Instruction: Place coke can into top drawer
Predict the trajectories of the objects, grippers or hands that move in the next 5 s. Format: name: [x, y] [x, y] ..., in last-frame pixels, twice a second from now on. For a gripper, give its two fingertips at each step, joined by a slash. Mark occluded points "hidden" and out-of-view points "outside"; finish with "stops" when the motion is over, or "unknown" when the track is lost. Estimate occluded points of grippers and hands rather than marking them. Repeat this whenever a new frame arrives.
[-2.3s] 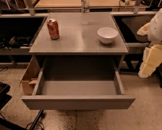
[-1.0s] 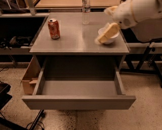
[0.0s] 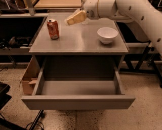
red coke can: [53, 29] [53, 29] [53, 29] [53, 29] [53, 29] [50, 30] [49, 30] [47, 28] [46, 24] [47, 38] [52, 55]
robot gripper with cream fingers: [66, 23]/[83, 2] [58, 25]/[76, 5] [52, 28]/[71, 10] [47, 30]/[65, 15] [42, 30]/[57, 19] [42, 29]/[52, 22] [42, 29]/[50, 23] [40, 27]/[49, 21] [37, 24]/[47, 17] [38, 38]/[49, 29] [43, 56]/[54, 46]

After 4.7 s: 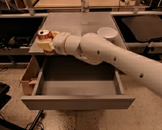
red coke can: [47, 42] [54, 62] [59, 73] [60, 73] [58, 75] [56, 79] [56, 79] [57, 81] [59, 82] stops
robot gripper with cream fingers: [38, 43]/[49, 33] [45, 63]/[56, 53] [51, 75]/[60, 65] [53, 75]/[61, 65] [52, 77]/[60, 67] [51, 81]/[58, 72] [51, 81]/[58, 72] [50, 85]/[57, 71] [51, 89]/[59, 68] [55, 91]/[64, 67] [64, 91]/[70, 66]

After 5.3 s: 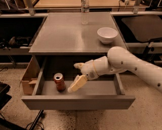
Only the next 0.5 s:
robot gripper with cream fingers: [69, 91]/[75, 66] [82, 75]/[90, 49]

